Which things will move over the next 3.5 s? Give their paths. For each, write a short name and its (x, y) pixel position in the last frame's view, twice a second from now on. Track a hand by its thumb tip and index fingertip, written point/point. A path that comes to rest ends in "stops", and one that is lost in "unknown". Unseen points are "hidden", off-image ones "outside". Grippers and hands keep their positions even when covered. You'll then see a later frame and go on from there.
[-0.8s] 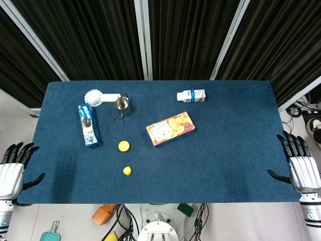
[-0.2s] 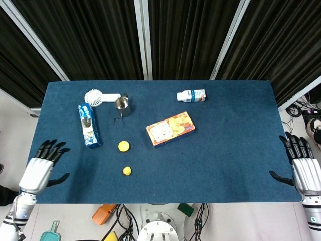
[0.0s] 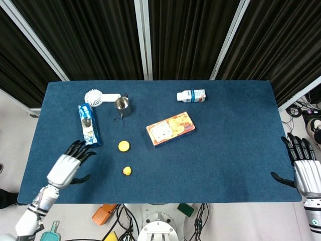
small yellow toy duck: (127, 171) (127, 171) (127, 171) (127, 169) (126, 160) (123, 146) stops
left robot hand: (90, 175)/(96, 153) (114, 178)/(123, 161) (119, 176)/(127, 163) (123, 173)/(130, 163) (123, 164)/(127, 154) (120, 150)/(123, 140) (119, 150)/(122, 138) (116, 148)/(120, 133)

